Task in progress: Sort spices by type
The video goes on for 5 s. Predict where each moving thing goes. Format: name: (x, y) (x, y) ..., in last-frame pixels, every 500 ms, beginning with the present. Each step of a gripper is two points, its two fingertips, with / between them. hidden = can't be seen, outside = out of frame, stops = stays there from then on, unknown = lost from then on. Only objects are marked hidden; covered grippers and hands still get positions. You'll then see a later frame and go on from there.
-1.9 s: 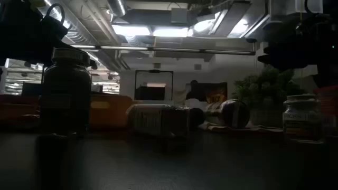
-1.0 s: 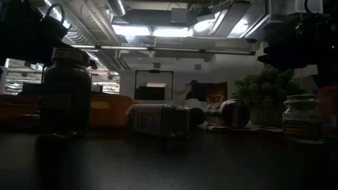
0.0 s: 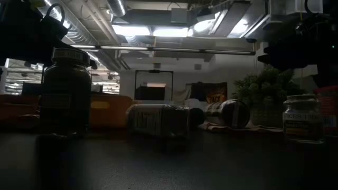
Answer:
taco seasoning packet: (216, 97) (216, 97) (216, 97) (216, 97) (216, 97) (216, 97) (213, 93) (209, 85) (208, 87) (208, 96) (209, 101)
robot's left gripper: (93, 64)/(86, 58) (93, 64)/(86, 58) (96, 68)/(94, 61) (96, 67)/(94, 61) (96, 69)/(94, 62) (95, 71)/(93, 65) (95, 71)/(93, 65) (95, 71)/(93, 65) (95, 71)/(93, 65) (95, 72)/(94, 64) (96, 60)/(95, 50)
robot's right gripper: (264, 52)/(258, 60) (262, 40)/(258, 51) (253, 28)/(251, 38) (229, 38)/(232, 44) (216, 71)/(221, 73) (215, 95)/(219, 96) (214, 102)/(215, 103) (207, 89)/(207, 89) (205, 71)/(205, 71) (206, 94)/(206, 94) (204, 96)/(206, 96)

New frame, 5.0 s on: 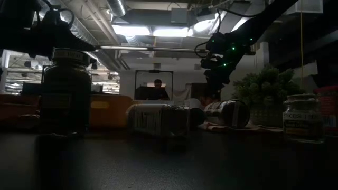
robot's left gripper: (96, 60)/(95, 50) (97, 41)/(95, 30) (97, 38)/(95, 25) (101, 34)/(104, 22) (57, 72)/(67, 70) (52, 99)/(61, 100) (46, 114)/(55, 116) (43, 117)/(52, 120) (46, 118)/(48, 119) (47, 109)/(47, 109) (55, 95)/(55, 95)
robot's right gripper: (204, 96)/(206, 96) (206, 91)/(209, 91) (210, 73)/(213, 73) stops

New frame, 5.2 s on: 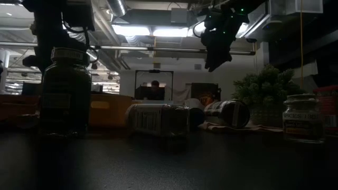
small clear spice bag: hidden hidden (102, 66) (136, 65) (149, 68) (151, 68) (152, 68) (156, 68) (174, 73) (192, 82) (193, 87)
robot's left gripper: (58, 90)/(58, 90) (60, 79)/(60, 79) (109, 55)/(109, 55) (140, 63)/(140, 63) (154, 65)/(154, 64) (154, 63)/(155, 62) (155, 61)/(155, 61) (155, 62)/(156, 60) (153, 65)/(155, 62) stops
robot's right gripper: (205, 68)/(209, 71) (201, 60)/(204, 67) (192, 49)/(196, 58) (169, 32)/(173, 43) (163, 53)/(169, 61) (154, 53)/(160, 60) (156, 60)/(156, 61) (157, 60)/(158, 61) (176, 64)/(176, 64) (189, 74)/(190, 74) (190, 81)/(190, 81)

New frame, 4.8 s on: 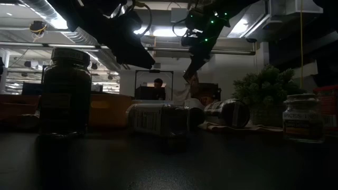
small clear spice bag: (193, 83) (192, 94) (193, 96) (194, 98) stops
robot's left gripper: (151, 67)/(154, 64) (151, 67)/(154, 64) (151, 67)/(154, 64) (151, 67)/(154, 64) (151, 67)/(154, 64) (151, 67)/(154, 64) (152, 67)/(154, 63) (141, 58)/(144, 53) (92, 54)/(89, 40) (65, 57)/(62, 40) (64, 65)/(60, 43)
robot's right gripper: (190, 75)/(190, 75) (190, 90)/(190, 90) (191, 94)/(191, 93) (194, 96)/(194, 95) (197, 98)/(197, 97) (203, 101)/(203, 99) (210, 103)/(210, 102) (217, 105)/(217, 104) stops

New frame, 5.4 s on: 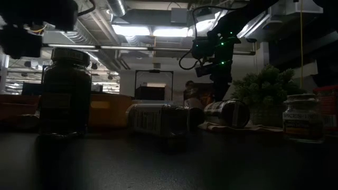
robot's left gripper: (13, 57)/(5, 24) outside outside outside outside outside outside outside outside outside outside

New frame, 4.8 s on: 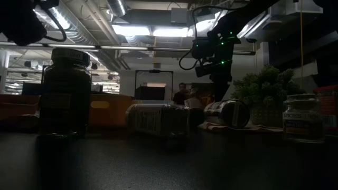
small spice jar: hidden hidden (1, 83) (1, 88) (0, 93) (0, 95) (0, 95) (1, 94) (2, 94) (1, 98) (1, 100)
robot's left gripper: outside outside outside/(1, 78) outside/(10, 84) outside/(3, 89) outside/(1, 90) outside/(2, 91) outside/(13, 93) outside/(11, 93) outside/(8, 96) outside/(13, 96)

